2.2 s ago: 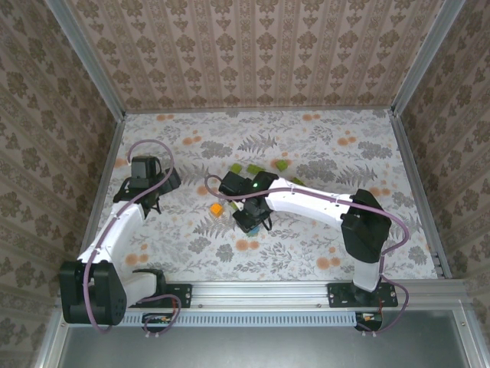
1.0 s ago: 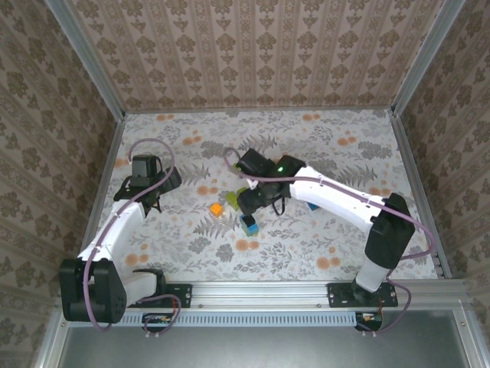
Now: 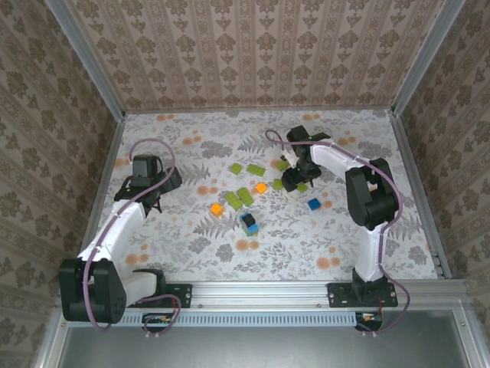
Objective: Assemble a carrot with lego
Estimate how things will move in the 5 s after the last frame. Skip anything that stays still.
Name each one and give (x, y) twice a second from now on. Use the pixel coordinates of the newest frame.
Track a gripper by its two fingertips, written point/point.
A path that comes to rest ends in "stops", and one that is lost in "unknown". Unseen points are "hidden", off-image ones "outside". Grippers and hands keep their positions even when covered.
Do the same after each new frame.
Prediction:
long lime green lego brick: (299, 185) (299, 185) (300, 186) (297, 190) (277, 201) (258, 212) (250, 218) stops
robot's right gripper: (290, 188)/(306, 179) (291, 189)/(305, 182) (295, 185)/(302, 182) (285, 190)/(293, 187) (250, 207)/(258, 203) (246, 214)/(253, 210) (245, 217)/(252, 213) (245, 219)/(252, 215) stops

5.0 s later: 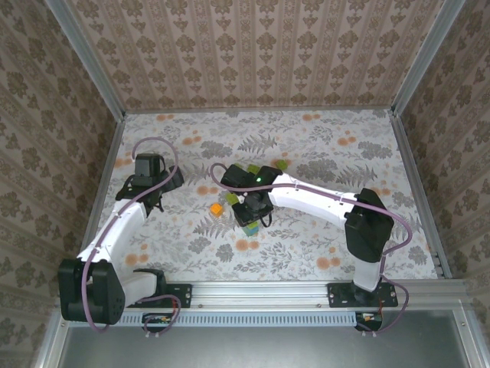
robot's right gripper: (244, 221)/(252, 217) (244, 221)/(252, 216) (244, 221)/(252, 216) (245, 220)/(252, 215) (245, 220)/(252, 215) (244, 220)/(252, 215) (243, 220)/(252, 214) (241, 222)/(253, 214) (239, 221)/(254, 211) (248, 210)/(251, 208) (249, 213)/(250, 213)

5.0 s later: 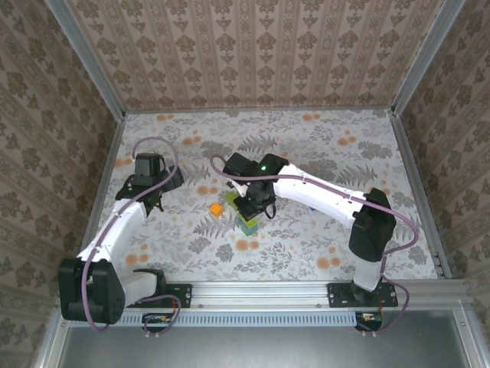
robot's right gripper: (249, 213)/(250, 213) (250, 216)/(250, 216) (249, 217)/(250, 217) (248, 216)/(248, 216) (246, 216)/(247, 215) (239, 217)/(251, 208) (240, 222)/(253, 210) stops

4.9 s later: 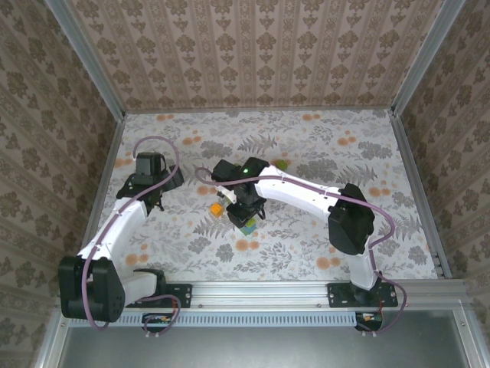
robot's right gripper: (241, 222)/(249, 214) (241, 221)/(249, 215) (241, 221)/(248, 214) (241, 220)/(248, 213) (240, 221)/(249, 212) (238, 221)/(251, 210) (245, 204)/(245, 203) (246, 211)/(246, 211) (248, 214)/(248, 214) stops

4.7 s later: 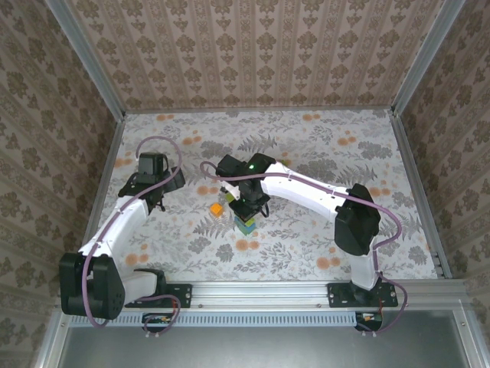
robot's left gripper: (148, 184)/(175, 175) (148, 184)/(175, 175) (148, 183)/(175, 175) (148, 183)/(175, 175) (148, 183)/(175, 175) (152, 180)/(178, 172) (179, 180)/(201, 183) (184, 173)/(206, 182) (192, 173)/(213, 186) (218, 183)/(231, 202) (235, 205)/(241, 227)
robot's right gripper: (247, 216)/(247, 216) (244, 215)/(245, 215) (245, 215)/(245, 215) (245, 216)/(245, 216) (238, 212)/(243, 207) (258, 195)/(277, 185) (267, 188)/(289, 185) (270, 184)/(288, 183) (272, 184)/(287, 184) (276, 183)/(285, 183) (279, 183)/(288, 183)

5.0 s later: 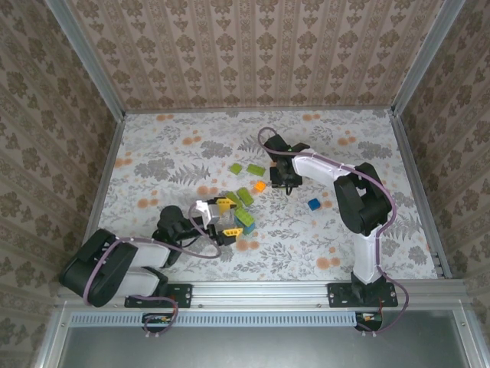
robot's left gripper: (236, 206)/(242, 229) (236, 206)/(245, 230) (235, 205)/(245, 228) (235, 207)/(244, 230) (230, 206)/(241, 227) (233, 209)/(242, 231) (228, 207)/(240, 228) (227, 207)/(239, 226) (229, 208)/(241, 231) (229, 214)/(232, 218) (230, 217)/(232, 221)

